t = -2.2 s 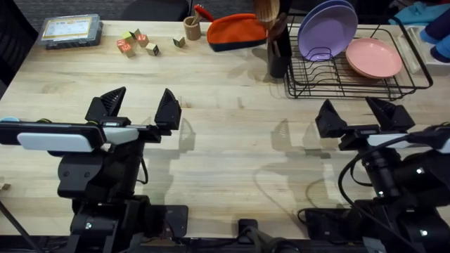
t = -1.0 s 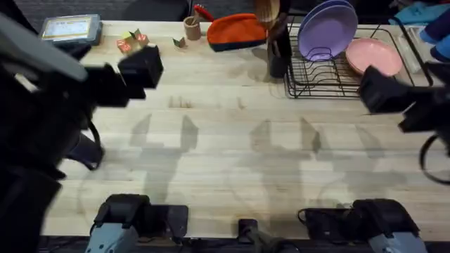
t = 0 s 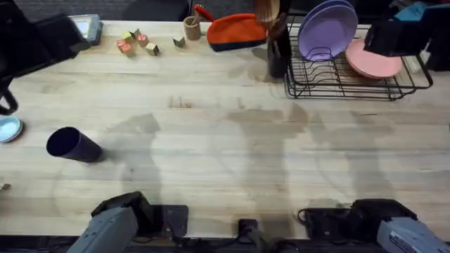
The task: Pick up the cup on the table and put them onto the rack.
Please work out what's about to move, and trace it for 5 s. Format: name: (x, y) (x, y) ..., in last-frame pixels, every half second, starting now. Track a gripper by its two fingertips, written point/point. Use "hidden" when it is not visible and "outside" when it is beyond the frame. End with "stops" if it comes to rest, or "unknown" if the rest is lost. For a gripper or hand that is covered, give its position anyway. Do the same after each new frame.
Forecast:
dark purple cup: (75, 145) (75, 145) (75, 145) (75, 145) (75, 145) (75, 145) (75, 145) (75, 145) (78, 137) (114, 101) (173, 87)
left gripper: (30, 60)/(89, 46) (27, 112)/(82, 89) (24, 131)/(74, 95) (37, 135)/(85, 101) (51, 138)/(96, 107) (60, 140)/(100, 113) (69, 140)/(103, 118) (79, 137)/(96, 126) (88, 127)/(93, 124) (126, 93)/(131, 91) (180, 84)/(186, 84)

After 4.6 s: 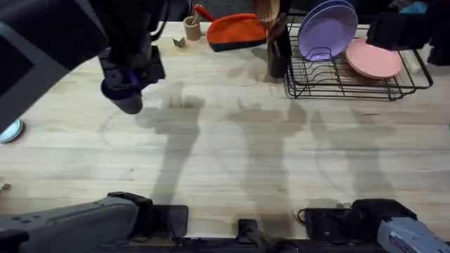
dark purple cup: (122, 93) (186, 86) (223, 76) (258, 68) (280, 67) (288, 66) (296, 65) (303, 65) (301, 72) (302, 78) (303, 79)
left gripper: (135, 86)/(141, 84) (191, 84)/(197, 84) (231, 74)/(237, 75) (268, 66)/(273, 68) (289, 65)/(294, 67) (297, 64)/(302, 66) (305, 63)/(310, 65) (311, 63)/(316, 65) (310, 71)/(315, 73) (311, 76)/(316, 78) (313, 77)/(318, 79)
right gripper: (378, 16)/(435, 6) (378, 16)/(435, 6) (375, 17)/(432, 6) (370, 22)/(427, 10) (362, 46)/(413, 31) (366, 53)/(420, 38) (370, 60)/(427, 45) (377, 67)/(435, 52) (396, 72)/(445, 57) (404, 75)/(449, 61) (404, 77)/(449, 62)

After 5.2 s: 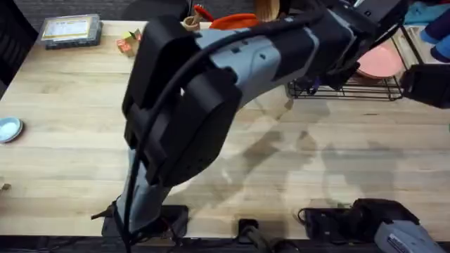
left gripper: (314, 77)/(319, 79) (314, 78)/(319, 80) (314, 77)/(319, 80) (318, 73)/(322, 75) (319, 78)/(324, 80) (319, 80)/(324, 82) (318, 80)/(323, 82) (317, 79)/(323, 82) (316, 77)/(326, 82) (315, 75)/(332, 83) (314, 71)/(340, 82)

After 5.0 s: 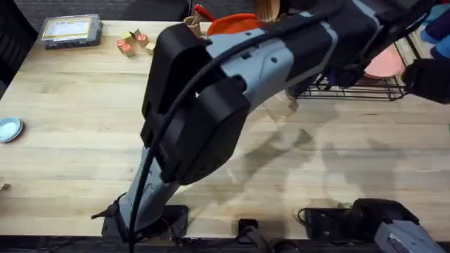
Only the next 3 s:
left gripper: (314, 71)/(340, 82) (314, 67)/(342, 80) (314, 60)/(342, 74) (289, 56)/(321, 73) (264, 51)/(300, 73) (239, 46)/(279, 72) (135, 69)/(184, 73)
right gripper: (404, 74)/(449, 59) (418, 72)/(449, 60) (418, 72)/(449, 60) (418, 72)/(449, 60) (418, 72)/(449, 60) (418, 72)/(449, 60) (398, 58)/(447, 41)

